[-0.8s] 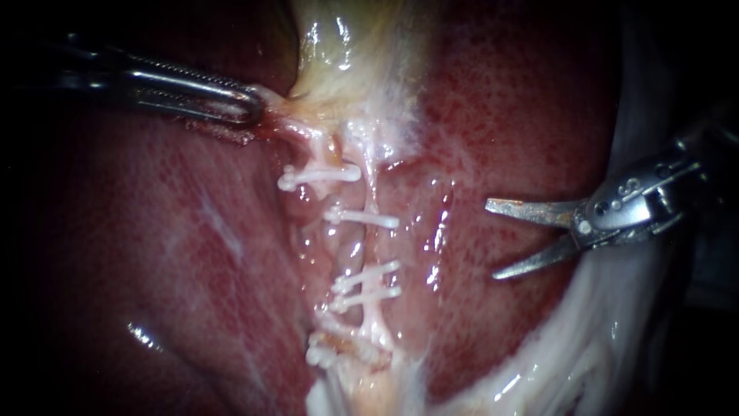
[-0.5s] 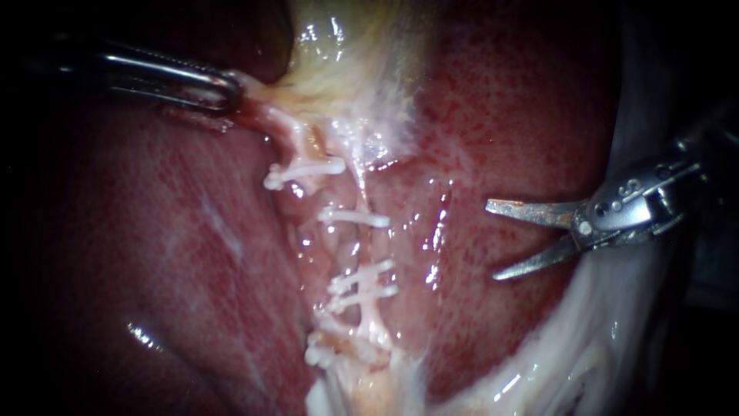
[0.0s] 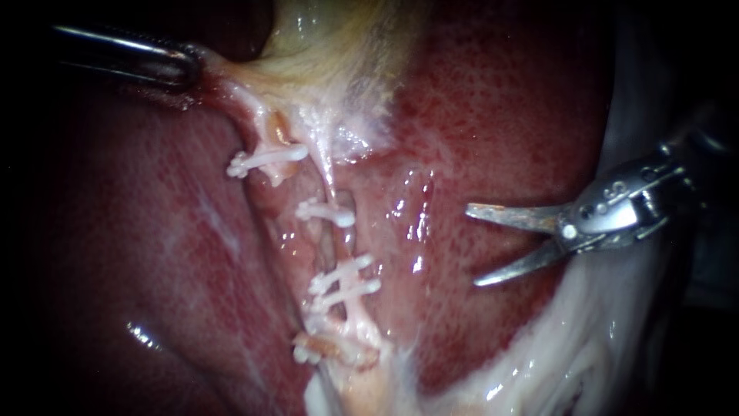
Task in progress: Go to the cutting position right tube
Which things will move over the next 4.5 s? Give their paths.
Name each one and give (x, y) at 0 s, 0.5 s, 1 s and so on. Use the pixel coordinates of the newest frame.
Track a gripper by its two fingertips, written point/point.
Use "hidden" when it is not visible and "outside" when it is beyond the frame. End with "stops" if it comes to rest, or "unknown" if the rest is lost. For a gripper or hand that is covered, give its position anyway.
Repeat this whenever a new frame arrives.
thin pink tube with clips: (342, 237) (342, 237) (342, 237) (342, 237) (342, 237) (342, 237) (340, 237) (334, 239) (329, 245) (324, 248)
right gripper: (466, 209)/(473, 283) (393, 220)/(403, 283) (371, 221)/(381, 279) (354, 222)/(362, 273) (348, 221)/(354, 268) (324, 231)/(333, 277) (295, 238)/(306, 285) (270, 243)/(288, 289) (261, 255)/(281, 302) (248, 260)/(273, 306)

